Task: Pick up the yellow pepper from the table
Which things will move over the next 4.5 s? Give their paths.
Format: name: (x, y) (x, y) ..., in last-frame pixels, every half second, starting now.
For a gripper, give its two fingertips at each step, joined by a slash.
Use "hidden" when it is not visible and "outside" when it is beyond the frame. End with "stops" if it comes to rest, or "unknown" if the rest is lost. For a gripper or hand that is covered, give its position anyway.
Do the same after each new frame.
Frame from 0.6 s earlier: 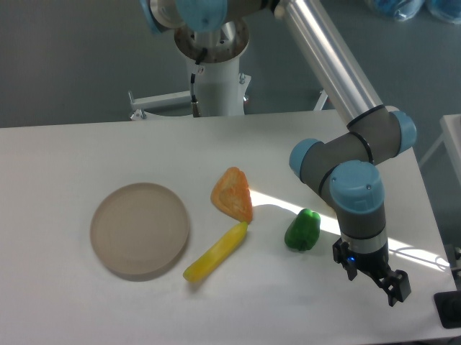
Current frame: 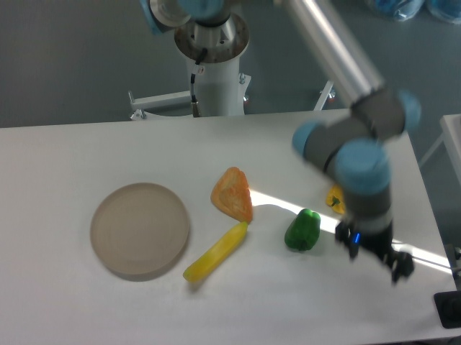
yellow pepper: (344, 193) (344, 193) (344, 193) (344, 193) (344, 193) (345, 194) (345, 195) (346, 196) (341, 206) (332, 223)
gripper: (394, 299)/(355, 276) (394, 225)/(354, 205) (387, 199)/(350, 178) (389, 189)/(353, 170) (380, 190)/(347, 171) (369, 193)/(337, 174) (365, 194)/(333, 175) (356, 193)/(343, 185) (361, 201)/(347, 193) (350, 219)/(335, 209)

